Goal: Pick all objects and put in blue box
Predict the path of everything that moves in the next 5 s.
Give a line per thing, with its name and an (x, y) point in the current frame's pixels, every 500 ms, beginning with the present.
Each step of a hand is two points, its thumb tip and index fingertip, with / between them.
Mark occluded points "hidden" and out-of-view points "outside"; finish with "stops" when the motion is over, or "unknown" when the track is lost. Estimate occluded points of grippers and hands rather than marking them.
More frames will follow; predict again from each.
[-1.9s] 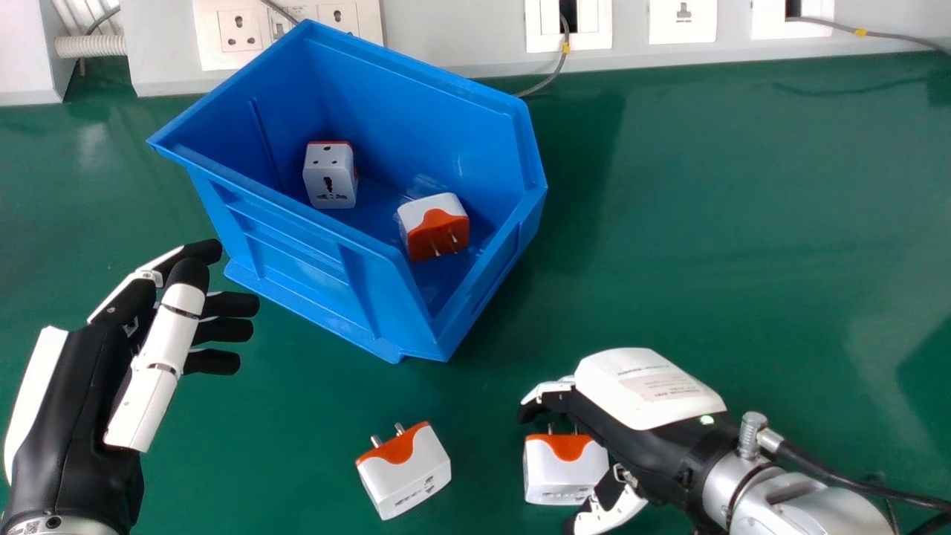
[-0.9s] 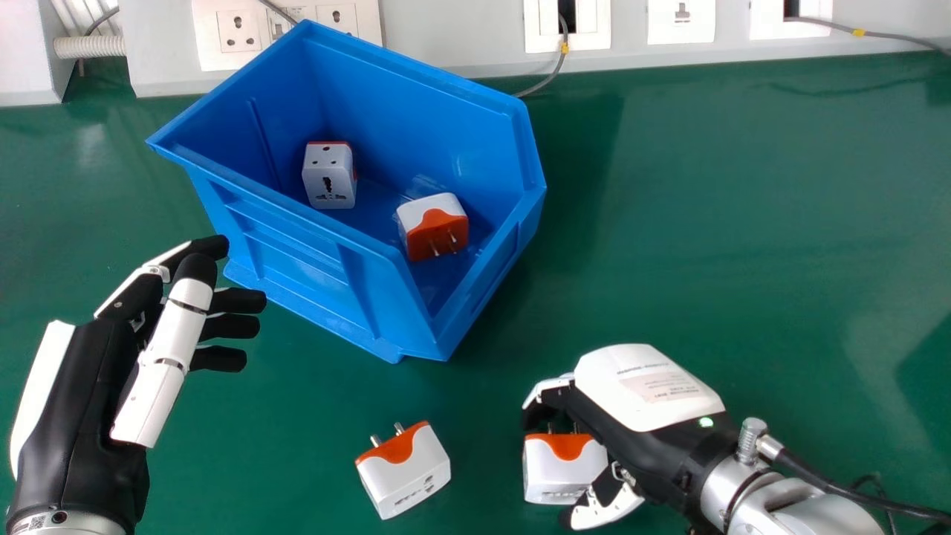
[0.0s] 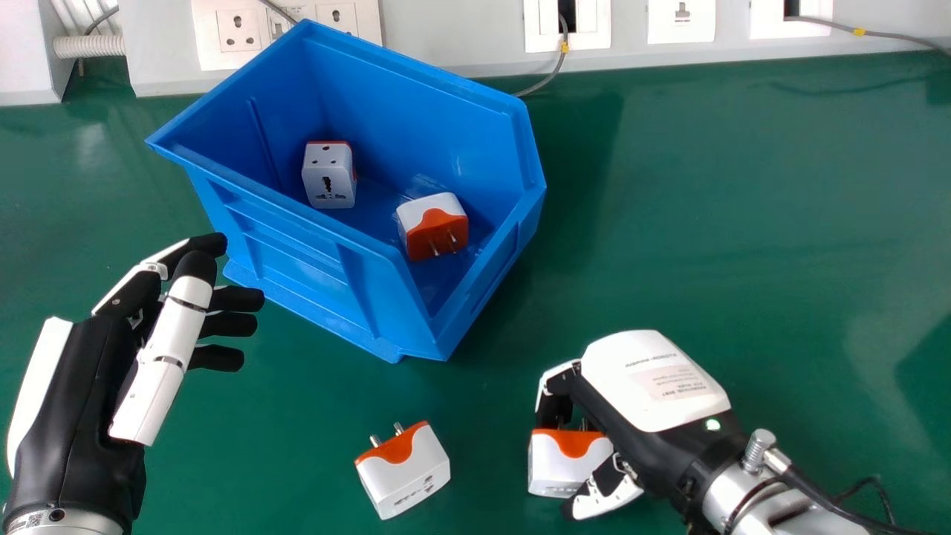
white and orange plug adapter: (571, 461) (574, 450) (574, 410) (579, 367) (588, 317) (584, 273) (536, 219) (472, 178) (412, 170) (352, 168) (344, 200)
left robot hand: (199, 259)/(220, 242) (199, 256)/(220, 241) (199, 256)/(220, 240) (200, 255)/(221, 239) (202, 254)/(223, 239) (204, 258)/(222, 243) (200, 270)/(217, 253) (191, 289)/(207, 269) (190, 301)/(208, 278) (192, 312)/(211, 285) (187, 317)/(209, 292)
right robot hand: (571, 510)/(544, 424) (569, 502)/(551, 416) (564, 461)/(548, 375) (562, 417)/(551, 330) (567, 368)/(562, 278) (559, 322)/(559, 232) (512, 267)/(513, 173) (453, 224)/(450, 132) (400, 212)/(391, 128) (348, 208)/(334, 132) (386, 206)/(371, 137)

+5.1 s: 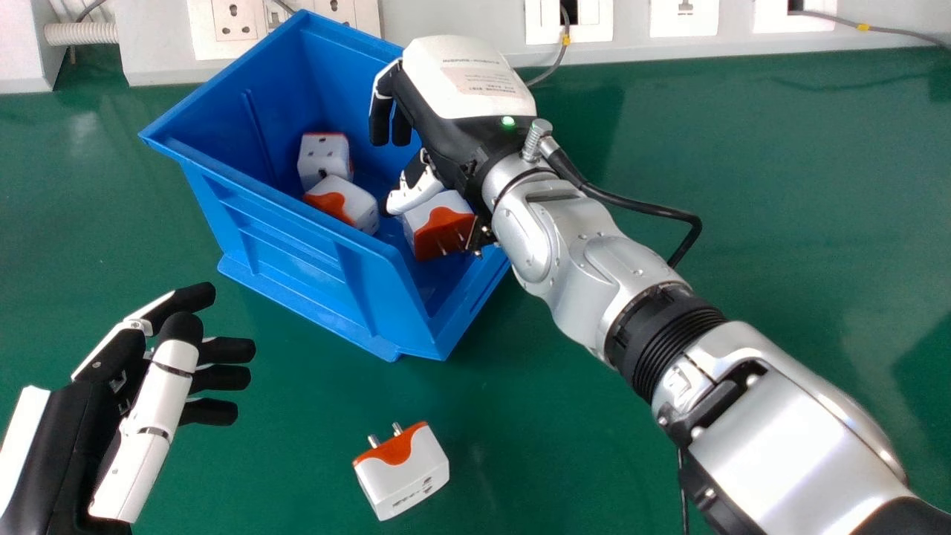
left robot hand: (186, 318)/(208, 293) (186, 314)/(211, 285) (192, 303)/(214, 275) (190, 291)/(212, 266) (188, 285)/(209, 264) (192, 280)/(210, 261) (194, 284)/(211, 265) (200, 289)/(217, 270) (204, 289)/(221, 270) stops
right robot hand: (394, 205)/(379, 138) (397, 204)/(383, 137) (380, 166)/(377, 89) (435, 156)/(432, 49) (516, 301)/(529, 117) (556, 400)/(573, 206) (570, 464)/(584, 297) (588, 516)/(548, 382) (538, 534)/(455, 448) (473, 534)/(386, 454) (431, 534)/(346, 428)

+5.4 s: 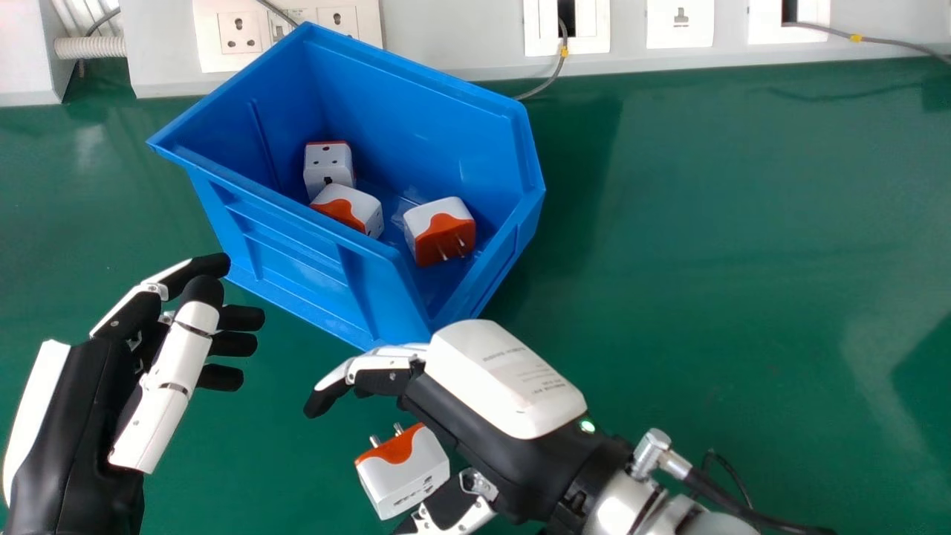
left robot hand: (207, 282)/(223, 263) (207, 276)/(222, 257) (207, 269)/(222, 250) (207, 264)/(224, 244) (208, 264)/(223, 244) (211, 265)/(225, 246) (214, 265)/(227, 247) (215, 265)/(229, 247) (215, 263)/(229, 245) (210, 255)/(224, 237) (207, 248)/(221, 229)
right robot hand: (398, 534)/(314, 407) (408, 534)/(314, 428) (418, 534)/(322, 440) (415, 532)/(339, 422) (413, 533)/(347, 413) (418, 534)/(347, 424) (414, 533)/(344, 433) (402, 526)/(342, 434) (399, 521)/(343, 438) (400, 520)/(344, 436) (407, 515)/(350, 433)

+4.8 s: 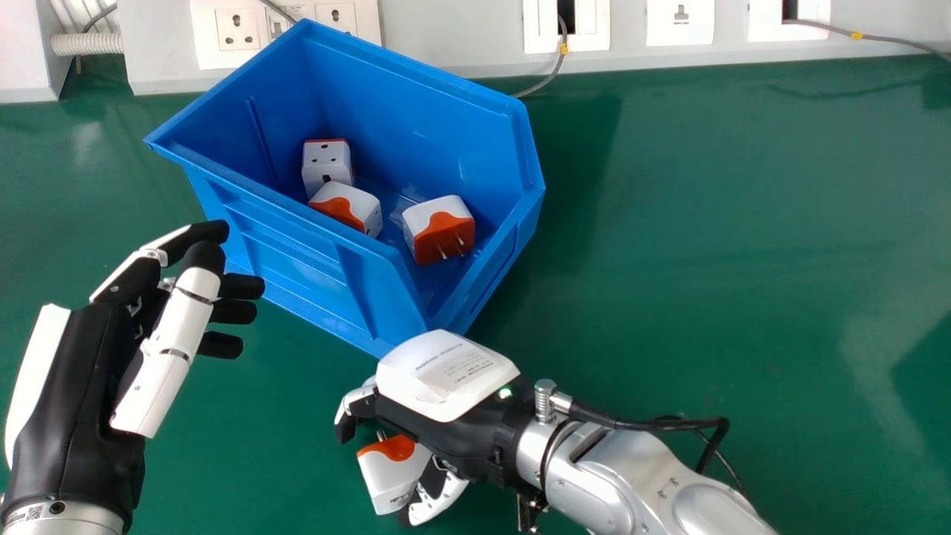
white and orange plug adapter: (400, 468) (407, 459) (413, 450) (416, 445) (413, 446) (432, 441) (484, 426) (535, 410) (571, 336) (562, 285) (522, 223)
white and orange plug adapter: (438, 230) (442, 225) (445, 219) stops
left robot hand: (207, 248)/(221, 230) (207, 246)/(221, 228) (207, 245)/(221, 226) (207, 243)/(222, 224) (210, 240)/(225, 222) (212, 236)/(226, 220) stops
right robot hand: (403, 519)/(345, 435) (414, 511)/(357, 430) (424, 503)/(369, 424) (428, 500)/(375, 423) (419, 505)/(374, 430) (433, 502)/(393, 426) (480, 486)/(443, 406) (528, 470)/(493, 386) (553, 391)/(535, 309) (542, 340)/(525, 259) (505, 278)/(484, 193)

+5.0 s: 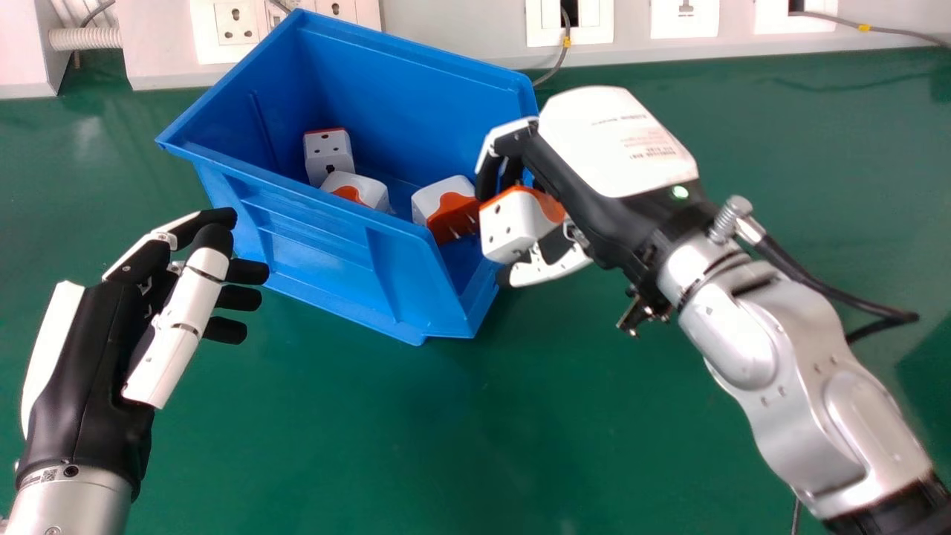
white and orange plug adapter: (522, 223) (502, 197) (474, 180) (443, 166) (418, 155) (414, 158) (419, 165) (396, 199) (379, 220) stops
left robot hand: (217, 232)/(229, 218) (218, 234)/(230, 222) (219, 240)/(231, 228) (220, 247)/(231, 235) (221, 253)/(233, 241) (226, 254)/(238, 241) (225, 254)/(237, 241) (223, 254)/(234, 242) (221, 252)/(234, 240) (221, 252)/(235, 242) (207, 250)/(218, 239)
right robot hand: (505, 278)/(484, 193) (487, 249)/(463, 168) (463, 231)/(437, 153) (439, 216)/(410, 141) (419, 204)/(386, 131) (418, 205)/(382, 134) (418, 211)/(387, 141) (423, 215)/(396, 151) (431, 214)/(386, 132) (416, 175)/(351, 57) (461, 153)/(404, 13)

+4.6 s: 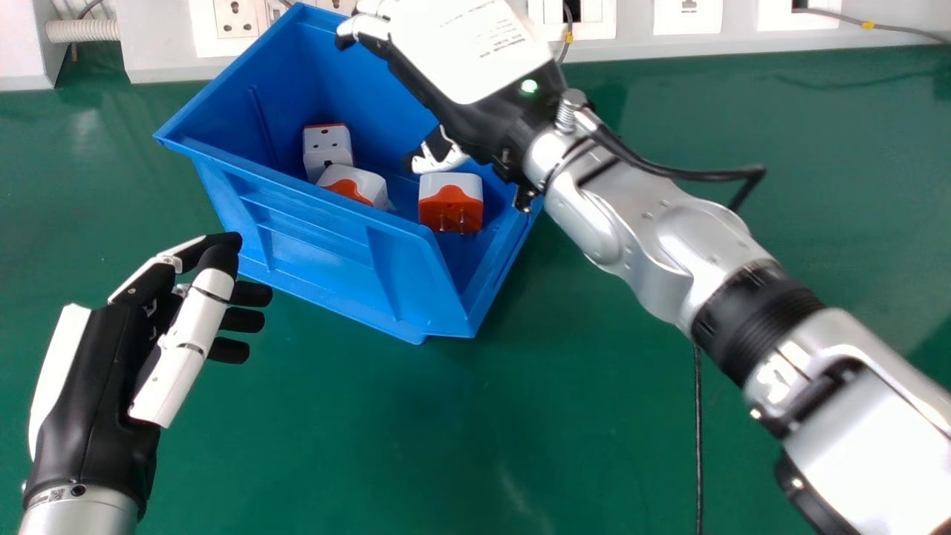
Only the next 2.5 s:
left robot hand: (221, 253)/(235, 242) (206, 249)/(218, 238) (199, 245)/(213, 233) (171, 250)/(184, 234) (142, 279)/(148, 243) (119, 303)/(119, 251)
right robot hand: (412, 165)/(343, 40) (492, 163)/(449, 12) (628, 210)/(655, 32) (684, 249)/(759, 143) (747, 254)/(785, 182) (798, 257)/(805, 213)

